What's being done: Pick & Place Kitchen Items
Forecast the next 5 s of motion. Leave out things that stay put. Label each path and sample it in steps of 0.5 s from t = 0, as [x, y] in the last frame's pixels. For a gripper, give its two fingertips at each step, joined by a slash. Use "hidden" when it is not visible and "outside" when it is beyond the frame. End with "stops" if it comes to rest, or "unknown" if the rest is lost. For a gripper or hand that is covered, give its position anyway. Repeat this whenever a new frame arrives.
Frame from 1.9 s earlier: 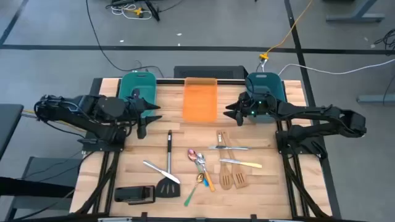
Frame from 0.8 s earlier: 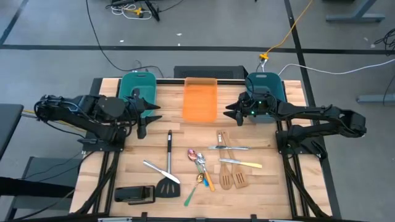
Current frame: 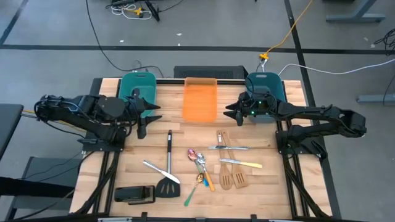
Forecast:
robot's right gripper: [223, 113]/[226, 108] [221, 118]/[220, 114] [230, 157]/[223, 150] [238, 174]/[230, 166] [231, 170]/[226, 161] [229, 161]/[230, 155] [233, 156]/[235, 151] [236, 149]/[238, 144] stops

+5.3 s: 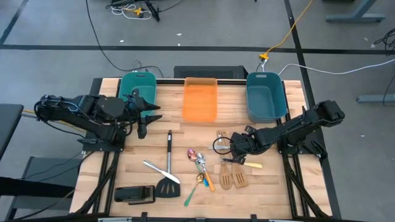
silver table knife: [229, 147] [229, 147] [229, 147] [229, 147] [229, 147] [230, 145] [229, 144] [221, 133] [213, 121] [205, 108] [202, 97]
robot's right gripper: [236, 148]/[239, 142] [236, 149]/[238, 143] [235, 150]/[237, 144] [235, 150]/[237, 144] [236, 150]/[238, 145] [238, 148]/[239, 147] [236, 148]/[237, 147] [228, 142]/[229, 140] [217, 129]/[218, 127] [210, 115]/[211, 114] [203, 105]/[204, 104]

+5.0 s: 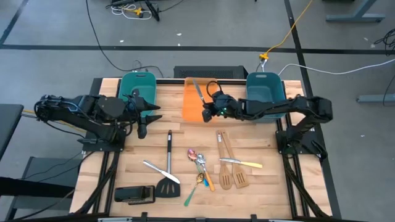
robot's right gripper: [203, 105]/[205, 104] [202, 100]/[203, 100] [204, 97]/[206, 97] [205, 98]/[206, 98] [204, 100]/[206, 100] [203, 100]/[206, 99] [201, 110]/[202, 109] [213, 138]/[213, 136] [222, 160]/[223, 158] [240, 168]/[241, 167] [245, 167]/[247, 162]

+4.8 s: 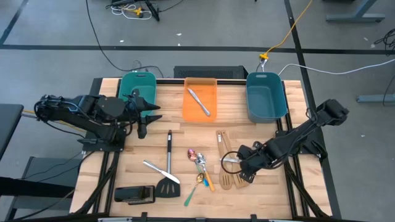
yellow-handled knife: [241, 163] [241, 163] [241, 163] [241, 163] [241, 163] [241, 163] [241, 161] [240, 158] [238, 152] [234, 146] [220, 131]
robot's right gripper: [244, 167]/[246, 163] [245, 167]/[248, 162] [246, 167]/[249, 161] [246, 165]/[249, 158] [247, 166]/[250, 160] [247, 165]/[249, 159] [247, 164]/[248, 161] [248, 162]/[249, 160] [247, 159]/[248, 156] [238, 152]/[239, 150] [222, 138]/[224, 136]

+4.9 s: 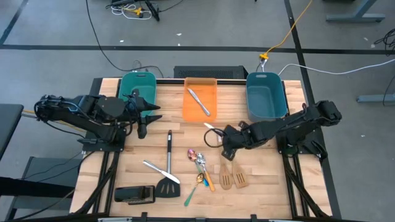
yellow-handled knife: [223, 134] [208, 118] [206, 110] [204, 101] [203, 93] [203, 92] [203, 93] [204, 94] [204, 94] [202, 96] [200, 98]
robot's right gripper: [227, 141]/[228, 139] [209, 126]/[210, 124] [205, 112]/[206, 111] [204, 103]/[206, 102] [203, 100]/[205, 99] [204, 96]/[206, 95] [204, 100]/[205, 99] [204, 101]/[205, 100] [204, 100]/[206, 100] [202, 101]/[208, 98] [202, 111]/[205, 108]

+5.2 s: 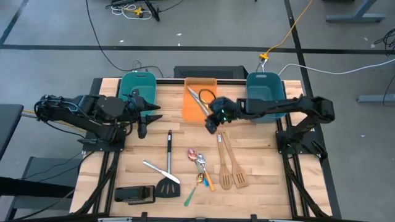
robot's right gripper: [206, 121]/[208, 118] [212, 149]/[213, 147] [225, 160]/[227, 158] [232, 161]/[235, 158] [231, 161]/[236, 157] [232, 160]/[237, 156] [232, 159]/[238, 155] [228, 157]/[235, 153] [229, 157]/[236, 153] [232, 157]/[237, 154] [233, 157]/[237, 155]

